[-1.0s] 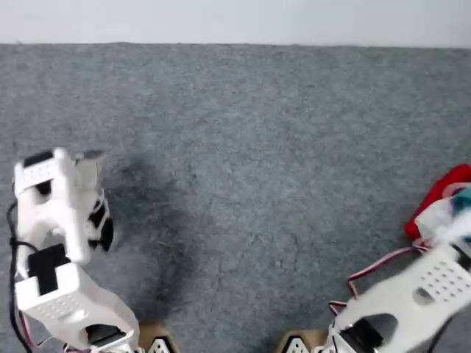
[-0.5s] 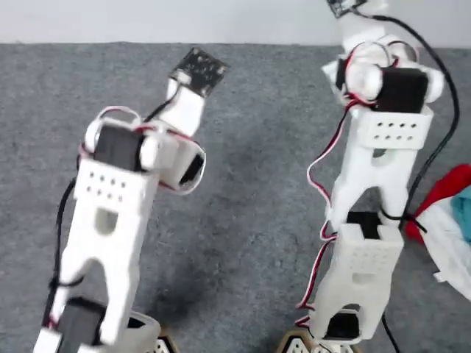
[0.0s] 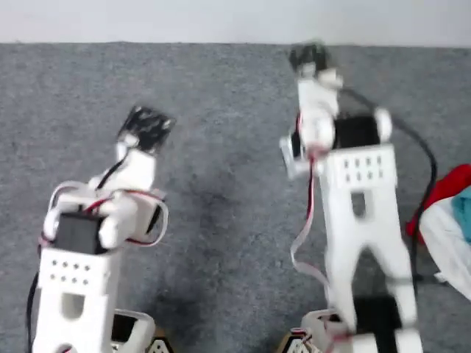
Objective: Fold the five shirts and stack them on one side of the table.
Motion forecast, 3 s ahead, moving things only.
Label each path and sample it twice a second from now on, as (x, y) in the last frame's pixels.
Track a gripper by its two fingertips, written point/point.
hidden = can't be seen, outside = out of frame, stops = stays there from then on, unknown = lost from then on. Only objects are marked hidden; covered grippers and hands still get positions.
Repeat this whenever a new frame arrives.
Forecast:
left gripper: (147, 229)/(138, 226) (137, 263)/(128, 260) (137, 285)/(128, 283) stops
right gripper: (299, 165)/(307, 165) (291, 261)/(300, 258) (289, 277)/(297, 274) stops

